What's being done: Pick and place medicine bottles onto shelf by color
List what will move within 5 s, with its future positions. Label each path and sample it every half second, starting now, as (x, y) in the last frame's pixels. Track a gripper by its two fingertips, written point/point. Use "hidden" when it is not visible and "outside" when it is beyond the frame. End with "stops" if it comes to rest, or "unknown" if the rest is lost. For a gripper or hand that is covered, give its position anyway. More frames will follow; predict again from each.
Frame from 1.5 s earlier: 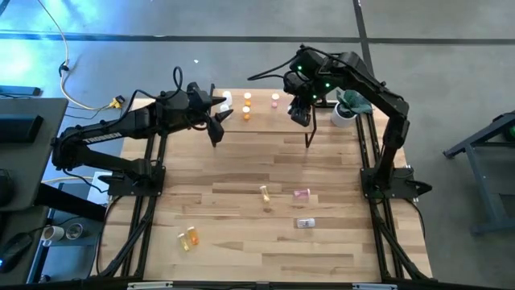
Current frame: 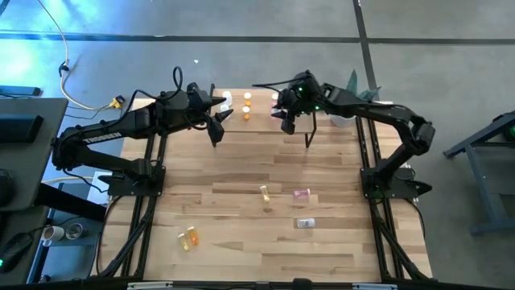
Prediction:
robot's left gripper: (227, 100)/(233, 110) (227, 100)/(233, 110) (227, 100)/(233, 110) (227, 100)/(233, 110) (227, 100)/(233, 110) (226, 99)/(233, 110) (226, 107)/(231, 118) (225, 130)/(227, 141) (210, 157)/(212, 168) (191, 173)/(196, 182) (179, 198)/(187, 202)
robot's right gripper: (272, 115)/(273, 110) (272, 116)/(273, 111) (274, 118)/(275, 110) (273, 117)/(276, 109) (281, 115)/(283, 107) (291, 123)/(296, 117) (285, 156)/(290, 152) (277, 179)/(283, 175) (257, 189)/(263, 184) (257, 184)/(262, 178) (267, 185)/(270, 177)

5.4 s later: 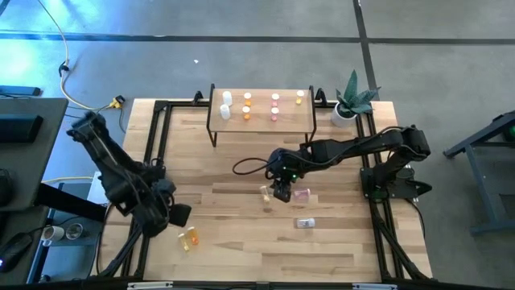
yellow medicine bottle: (184, 242) (184, 242) hidden hidden hidden hidden hidden hidden hidden hidden (208, 163)
robot's left gripper: (171, 215)/(182, 218) (168, 233)/(178, 236) (173, 241)/(183, 244) (175, 243)/(186, 245) (177, 243)/(189, 245) (178, 246)/(189, 247) (179, 247)/(185, 248) (177, 247)/(183, 248) (178, 232)/(183, 233) (201, 192)/(205, 195) (208, 167)/(211, 171)
robot's right gripper: (271, 187)/(273, 179) (271, 187)/(273, 179) (272, 187)/(273, 179) (273, 187)/(274, 179) (274, 188)/(275, 179) (275, 188)/(276, 179) (275, 188)/(277, 179) (276, 189)/(277, 180) (275, 188)/(276, 179) (263, 181)/(265, 173) (248, 167)/(249, 159)

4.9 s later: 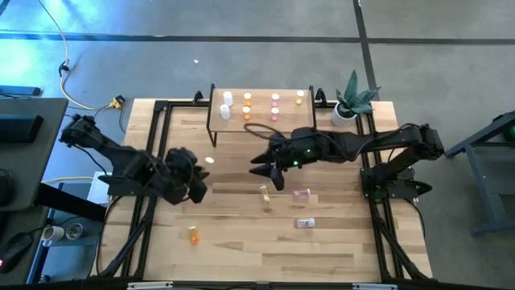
yellow medicine bottle: (206, 164) (222, 154) (235, 135) (247, 133) (259, 134) (263, 137) (265, 139) (266, 139) (266, 138) (267, 135) (281, 116)
robot's left gripper: (206, 169)/(209, 173) (223, 156)/(225, 162) (238, 137)/(239, 143) (253, 127)/(255, 132) (263, 135)/(264, 140) (263, 140)/(265, 145) (265, 142)/(267, 147) (265, 142)/(267, 147) (265, 142)/(267, 147) (265, 141)/(267, 149) (260, 129)/(264, 140)
robot's right gripper: (250, 170)/(251, 162) (243, 137)/(244, 129) (254, 109)/(256, 99) (267, 102)/(265, 90) (267, 120)/(265, 109) (265, 136)/(264, 125) (264, 142)/(265, 131) (264, 141)/(265, 134) (265, 140)/(265, 135) (265, 138)/(266, 134) (274, 118)/(276, 113)

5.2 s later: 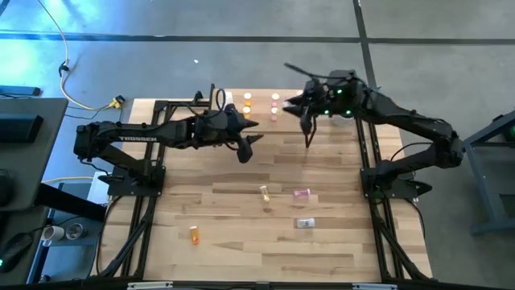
yellow medicine bottle: (287, 106) (293, 109) (298, 112) (302, 114) stops
robot's left gripper: (259, 125)/(263, 136) (253, 112)/(259, 122) (252, 109)/(258, 119) (252, 109)/(258, 119) (251, 108)/(257, 118) (251, 108)/(257, 118) (251, 108)/(257, 118) (250, 108)/(256, 117) (235, 115)/(241, 125) (224, 141)/(227, 152) (207, 160)/(209, 172)
robot's right gripper: (282, 108)/(284, 104) (314, 82)/(317, 78) (304, 109)/(307, 105) (298, 115)/(300, 111) (299, 115)/(300, 111) (298, 117)/(300, 111) (296, 116)/(299, 108) (297, 108)/(301, 100) (301, 106)/(305, 99) (303, 134)/(307, 130) (284, 160)/(290, 155)

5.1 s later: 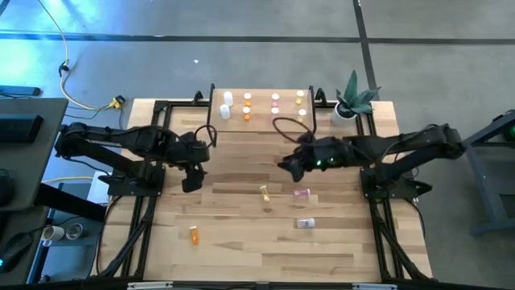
yellow medicine bottle: (265, 193) (265, 193) (265, 193) (265, 193) (265, 193) hidden hidden hidden hidden hidden (237, 166)
robot's left gripper: (205, 162)/(206, 173) (203, 160)/(204, 171) (203, 159)/(204, 171) (214, 160)/(218, 171) (212, 166)/(217, 175) (206, 162)/(211, 172) (195, 152)/(200, 161) (192, 150)/(198, 159) (192, 149)/(198, 159) (191, 149)/(195, 160) (203, 146)/(204, 158)
robot's right gripper: (278, 164)/(283, 159) (266, 170)/(268, 165) (271, 170)/(276, 164) (279, 166)/(287, 159) (276, 169)/(284, 162) (263, 190)/(271, 183) (262, 197)/(270, 191) (263, 199)/(271, 194) (266, 199)/(268, 197) (254, 190)/(257, 187) (239, 175)/(241, 172)

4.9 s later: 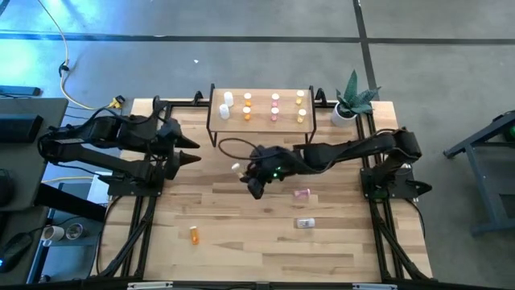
yellow medicine bottle: (239, 171) (230, 149) (229, 143) (229, 142) (229, 142) (229, 142) (229, 143) (225, 150) (224, 159) (231, 161) (239, 160)
robot's left gripper: (200, 148)/(201, 159) (215, 140)/(215, 152) (231, 135)/(231, 147) (238, 134)/(239, 146) (239, 136)/(239, 143) (239, 139)/(239, 145) (238, 140)/(238, 145) (234, 149)/(234, 154) (228, 160)/(228, 165) (241, 162)/(241, 167) (247, 159)/(247, 164)
robot's right gripper: (241, 179)/(243, 176) (230, 157)/(231, 153) (229, 151)/(229, 146) (229, 151)/(229, 146) (229, 151)/(229, 145) (229, 152)/(230, 147) (232, 158)/(232, 151) (244, 166)/(247, 155) (242, 148)/(242, 135) (236, 155)/(236, 143) (238, 162)/(238, 150)

